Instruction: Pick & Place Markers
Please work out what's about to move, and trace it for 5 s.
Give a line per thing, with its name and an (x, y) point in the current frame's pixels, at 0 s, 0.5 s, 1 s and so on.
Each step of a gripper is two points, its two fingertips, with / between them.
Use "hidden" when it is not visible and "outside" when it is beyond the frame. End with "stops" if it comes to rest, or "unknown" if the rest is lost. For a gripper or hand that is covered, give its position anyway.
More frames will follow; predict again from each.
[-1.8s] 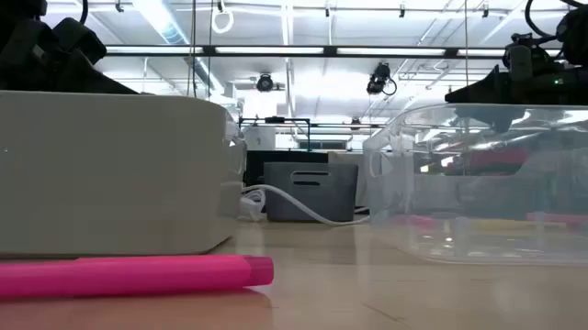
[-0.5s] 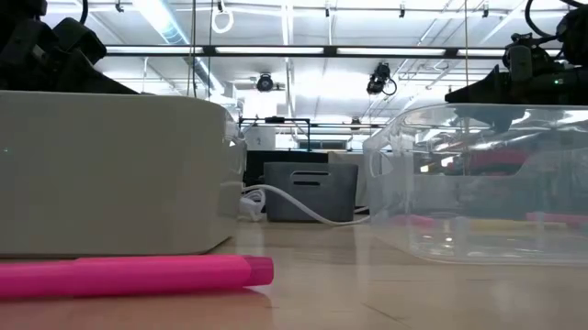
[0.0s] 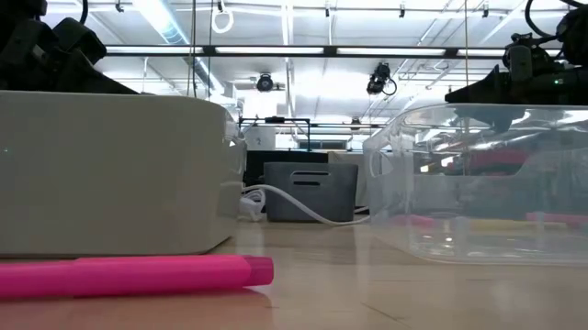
robot's left gripper: (154, 114)/(144, 101) (153, 114)/(144, 101) (154, 104)/(144, 91) (159, 34)/(151, 16) outside (166, 9)/outside (171, 29)/(166, 20) (137, 54)/(130, 44) (143, 74)/(142, 69) (138, 92)/(143, 91) (151, 113)/(155, 113)

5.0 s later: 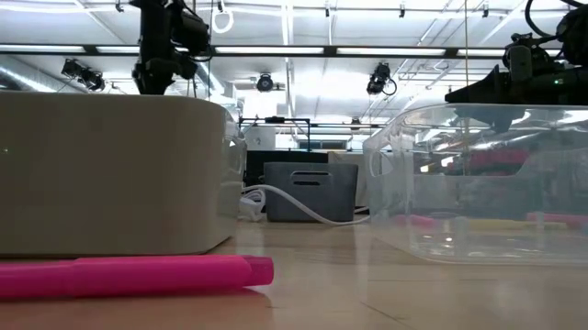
robot's left gripper: (151, 113)/(155, 113) (157, 133)/(165, 135) (151, 147)/(162, 149) (147, 160)/(163, 162) (155, 161)/(170, 161) (159, 165)/(165, 164) (155, 186)/(159, 184) (148, 194)/(153, 192) (150, 204)/(155, 202) (145, 208)/(151, 206) (151, 210)/(154, 209)

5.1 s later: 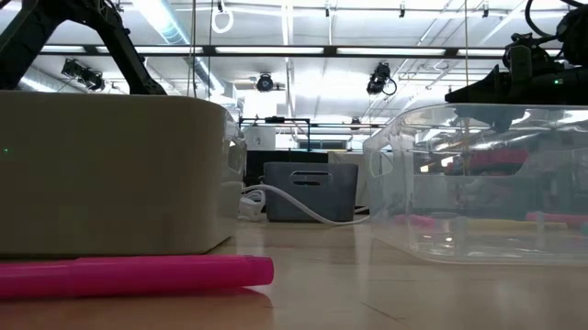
grey marker: hidden hidden hidden hidden hidden hidden (251, 66) (255, 45) (259, 24) (251, 27) (248, 33)
robot's left gripper: (151, 210)/(154, 209) (151, 210)/(152, 210) (157, 199)/(159, 199) (161, 179)/(163, 178) (178, 156)/(179, 154) (216, 118)/(217, 115) (242, 73)/(242, 67) (259, 38)/(258, 32) (263, 10)/(262, 3) (255, 22)/(257, 15) (249, 32)/(254, 27)

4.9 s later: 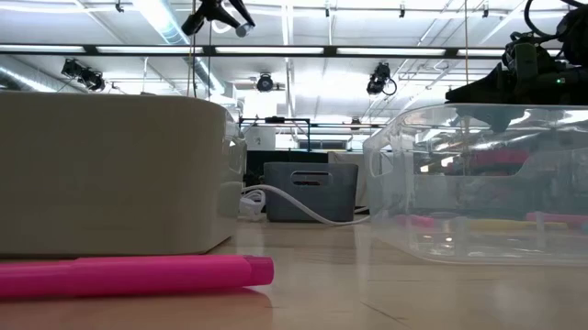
grey marker: (244, 29) (263, 50) (279, 75) (282, 119) (290, 153) hidden hidden hidden hidden hidden hidden
robot's left gripper: (248, 30)/(253, 25) (268, 50)/(274, 46) (276, 86)/(283, 83) (279, 128)/(286, 127) (285, 165)/(293, 164) (284, 183)/(292, 184) (285, 184)/(295, 185) (281, 184)/(298, 185) (285, 184)/(305, 184) (297, 162)/(317, 160) (287, 153)/(306, 152)

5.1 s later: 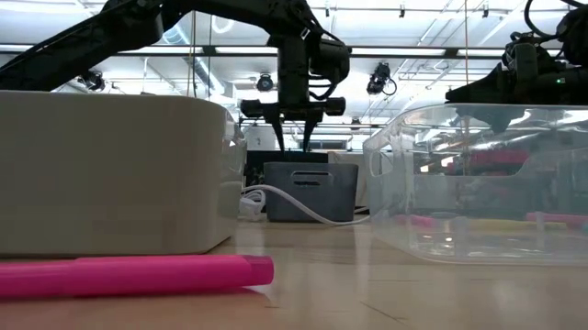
robot's left gripper: (281, 152)/(301, 152) (267, 125)/(287, 125) (265, 123)/(284, 123) (215, 116)/(234, 119) (173, 101)/(193, 104) (154, 125)/(175, 125) (145, 153)/(166, 154) (136, 184)/(159, 184) (131, 205)/(154, 207) (139, 212)/(161, 213) (142, 215)/(156, 216)

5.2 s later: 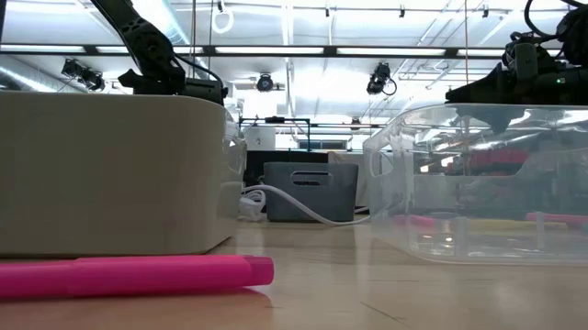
grey marker: hidden hidden hidden hidden (167, 94) (212, 96) (262, 108) (286, 121) hidden hidden hidden
robot's left gripper: (147, 216)/(156, 216) (140, 196)/(149, 196) (152, 148)/(160, 147) (160, 108)/(168, 108) (163, 103)/(171, 102) (209, 100)/(217, 99) (260, 111)/(267, 110) (288, 123)/(295, 121) (284, 157)/(291, 156) (285, 183)/(293, 183) (284, 187)/(292, 187)

